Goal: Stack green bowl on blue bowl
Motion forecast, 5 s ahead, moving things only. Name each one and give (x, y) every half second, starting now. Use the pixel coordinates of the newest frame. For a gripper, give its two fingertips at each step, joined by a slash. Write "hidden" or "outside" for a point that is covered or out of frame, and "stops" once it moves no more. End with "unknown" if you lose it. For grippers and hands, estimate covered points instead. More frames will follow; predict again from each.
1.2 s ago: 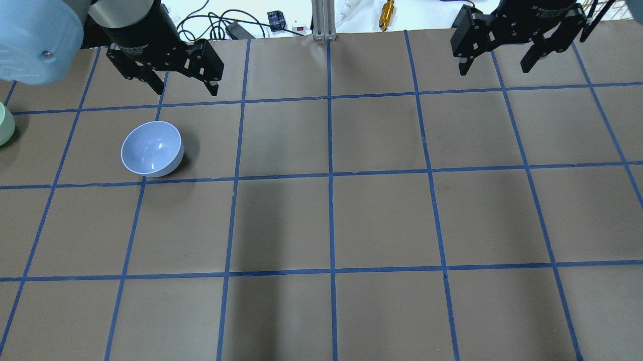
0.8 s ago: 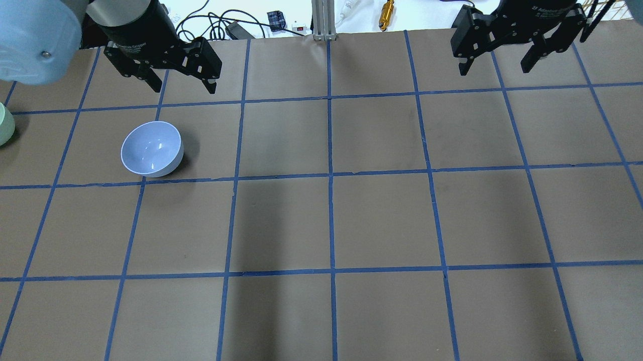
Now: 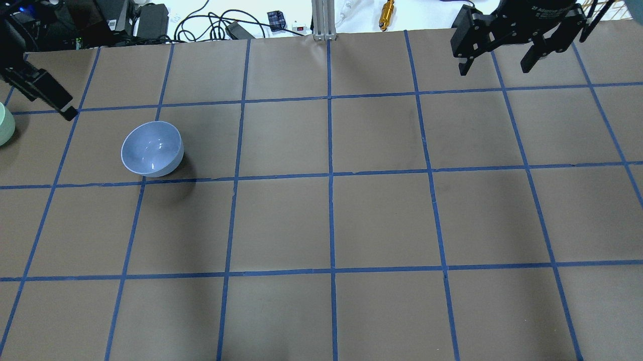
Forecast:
green bowl: (2, 124) (2, 124) (2, 124) (2, 124) (2, 124) (2, 125) (1, 125) (0, 94) (21, 87) (82, 106) (129, 127)
robot's left gripper: (36, 98)/(72, 117) outside outside outside outside outside outside outside outside (68, 130)/(67, 132) (129, 157)/(129, 159)

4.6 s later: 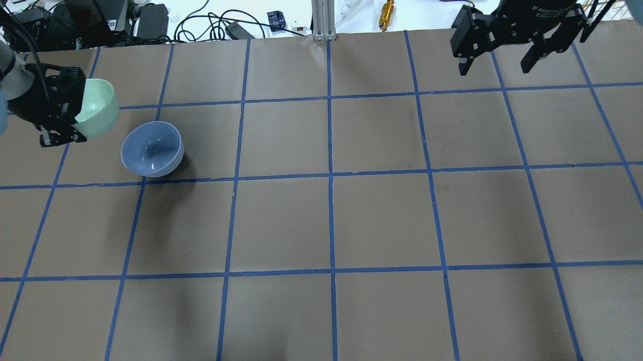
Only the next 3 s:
green bowl: (89, 108) (133, 129) (148, 142) stops
robot's left gripper: (76, 134)/(76, 136) (132, 158)/(132, 160) (140, 157)/(141, 168) (116, 125)/(122, 160) (99, 98)/(120, 132) (132, 106)/(178, 121) (161, 114)/(212, 117)

